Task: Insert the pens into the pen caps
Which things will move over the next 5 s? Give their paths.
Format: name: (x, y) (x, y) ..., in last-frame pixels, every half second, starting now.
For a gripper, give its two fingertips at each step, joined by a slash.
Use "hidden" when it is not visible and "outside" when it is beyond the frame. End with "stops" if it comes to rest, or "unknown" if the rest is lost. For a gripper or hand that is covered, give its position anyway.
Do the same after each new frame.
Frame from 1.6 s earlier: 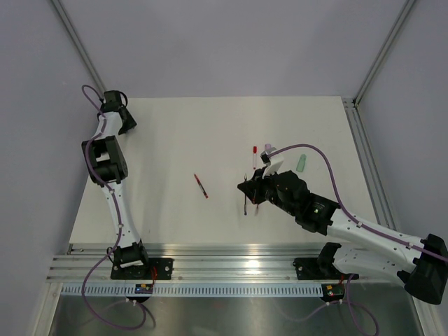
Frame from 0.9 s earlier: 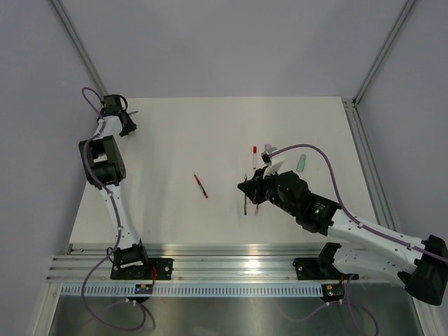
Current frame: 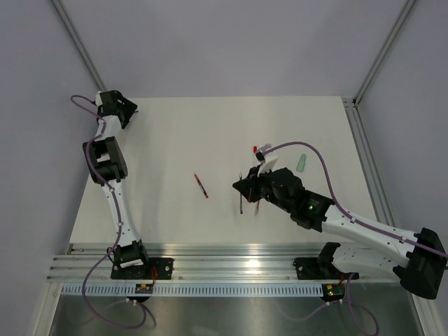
blue pen: (241, 193) (239, 191) (237, 190) (236, 190) (235, 190) (234, 190) (235, 190) (238, 191) (242, 192) (246, 195) (250, 198)
small blue pen cap: (133, 113) (133, 113) (133, 113) (133, 113) (133, 112) (136, 112) (137, 113) (141, 115) (148, 117) (158, 122) (168, 130)
robot's left gripper: (127, 121)/(135, 107) (125, 117)/(131, 103) (117, 110)/(122, 95) (124, 110)/(126, 94) (126, 108)/(128, 93) (131, 108)/(133, 94) (135, 109)/(137, 95) (140, 111)/(141, 97) (148, 113)/(149, 99) (156, 119)/(159, 105) (172, 124)/(176, 111)
robot's right gripper: (236, 183)/(236, 183) (234, 183)/(234, 183) (233, 180)/(233, 180) (232, 181)/(232, 181) (230, 181)/(230, 181) (229, 180)/(229, 180) (230, 181)/(230, 181) (233, 182)/(233, 182) (238, 182)/(238, 182) (243, 185)/(243, 185) (246, 187)/(246, 187)

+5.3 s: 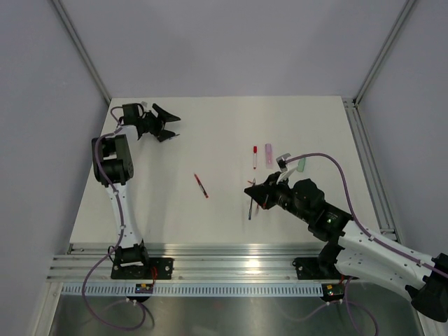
blue pen: (252, 200) (252, 203) (250, 207) (249, 208) (249, 209) (247, 209) (228, 200) (204, 197) (190, 193) (178, 190) (167, 192)
small blue pen cap: (174, 136) (180, 146) (186, 149) (187, 151) (193, 159) stops
robot's left gripper: (174, 133)/(179, 119) (178, 145)/(183, 131) (182, 148)/(189, 135) (183, 142)/(191, 129) (189, 150)/(199, 138) (188, 137)/(198, 125) (196, 187)/(205, 186) (198, 200)/(207, 201) (200, 206)/(201, 206) (188, 197)/(189, 197) (179, 195)/(180, 196)
robot's right gripper: (247, 189)/(247, 189) (247, 192)/(247, 192) (245, 197)/(245, 197) (245, 198)/(245, 198) (246, 198)/(246, 198) (243, 198)/(243, 198) (225, 190)/(225, 190) (198, 187)/(198, 187) (185, 187)/(188, 186) (203, 164)/(207, 162) (196, 158)/(199, 156)

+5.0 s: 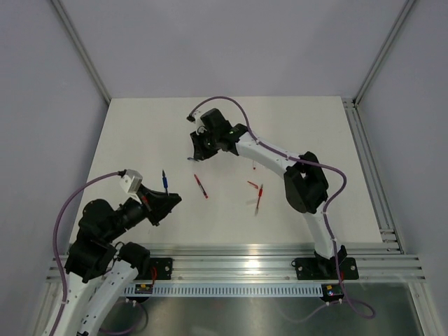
blue pen: (167, 192) (165, 192) (163, 197) (160, 201) (156, 204) (156, 203) (162, 201) (179, 200) (190, 205) (193, 206) (196, 209)
small blue pen cap: (193, 159) (193, 159) (193, 159) (193, 159) (194, 160) (199, 162) (215, 172) (224, 200) (215, 209) stops
robot's left gripper: (179, 195)/(180, 196) (179, 196)/(180, 197) (178, 200)/(179, 201) (174, 203)/(175, 204) (172, 206)/(172, 207) (171, 205)/(172, 207) (174, 204)/(175, 205) (191, 207)/(192, 207) (201, 213)/(202, 214) (205, 215)/(205, 216) (207, 218)/(207, 219)
robot's right gripper: (196, 158)/(199, 156) (191, 156)/(202, 152) (189, 159)/(200, 156) (187, 160)/(196, 159) (191, 159)/(196, 158) (196, 161)/(200, 160) (215, 171)/(217, 170) (221, 198)/(224, 197) (219, 205)/(232, 204) (217, 196)/(228, 191) (192, 200)/(200, 193)

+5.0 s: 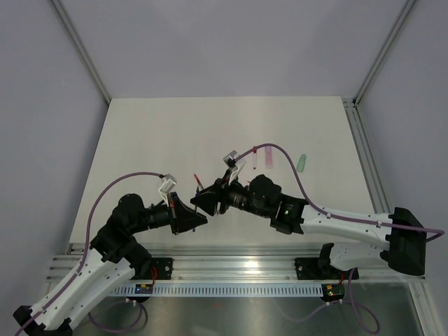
blue pen: (196, 209) (197, 211) (201, 212) (199, 213) (196, 213) (185, 209) (173, 204) (166, 202) (165, 203) (165, 203) (170, 202)
small blue pen cap: (215, 209) (215, 209) (215, 209) (215, 209) (215, 209) hidden hidden hidden (215, 209) (217, 209) (225, 214)
robot's left gripper: (207, 218)/(207, 219) (206, 219)/(208, 221) (207, 219)/(208, 222) (207, 220)/(208, 222) (205, 220)/(205, 221) (185, 204)/(186, 205) (179, 204)/(179, 205) (177, 205)/(177, 205) (175, 205)/(176, 206) (175, 205)/(176, 206) (179, 205)/(180, 205)
robot's right gripper: (192, 199)/(199, 193) (192, 196)/(193, 195) (196, 197)/(197, 197) (194, 197)/(194, 196) (192, 200)/(202, 192) (223, 205)/(223, 204) (210, 207)/(223, 204) (213, 209)/(221, 206) (213, 207)/(217, 206) (214, 204)/(216, 204) (222, 209)/(224, 208)

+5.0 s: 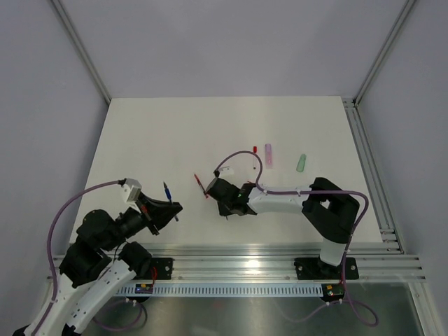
blue pen: (171, 202) (193, 208) (204, 209) (206, 209) (206, 209) (205, 209) (205, 210) (205, 211) (203, 213) (200, 216) (198, 210)
small blue pen cap: (226, 215) (220, 200) (214, 184) (207, 181) (205, 183) (203, 186) (203, 189) (203, 191) (201, 194) (199, 196) (197, 191)
robot's left gripper: (181, 205)/(181, 205) (202, 213)/(202, 213) (214, 216)/(215, 216) (214, 216)/(215, 216) (214, 216)/(214, 216) (214, 216)/(214, 217) (213, 217)/(214, 217) (213, 217)/(213, 217) (212, 221)/(212, 221) (206, 224)/(206, 225) (207, 225)/(208, 226)
robot's right gripper: (223, 209)/(225, 208) (217, 195)/(219, 194) (214, 173)/(215, 173) (206, 172)/(207, 172) (204, 174)/(205, 174) (202, 178)/(203, 177) (201, 180)/(203, 180) (204, 185)/(205, 185) (202, 190)/(204, 190) (199, 197)/(200, 196) (201, 203)/(202, 202)

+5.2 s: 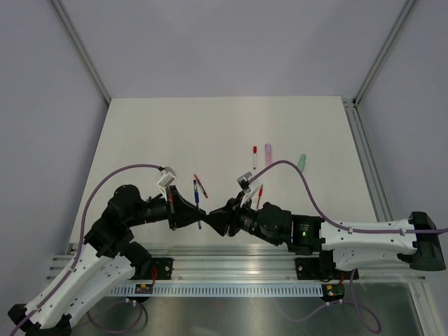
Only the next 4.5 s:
blue pen: (197, 205) (198, 204) (198, 203) (199, 203) (207, 193) (220, 175) (228, 170) stops
small blue pen cap: (195, 186) (194, 186) (194, 185) (194, 184) hidden hidden hidden hidden (225, 158) hidden
robot's left gripper: (207, 214)/(207, 215) (208, 213)/(208, 213) (209, 212)/(209, 212) (209, 211)/(209, 211) (201, 209)/(209, 218) (181, 202)/(196, 216) (177, 200)/(192, 214) (177, 200)/(192, 214) (177, 199)/(192, 212) (164, 193)/(184, 201)
robot's right gripper: (204, 216)/(209, 212) (206, 205)/(214, 199) (199, 194)/(204, 191) (194, 199)/(198, 196) (207, 180)/(207, 180) (224, 165)/(224, 165) (229, 168)/(230, 168) (227, 167)/(233, 167) (220, 165)/(228, 164) (199, 186)/(207, 182)

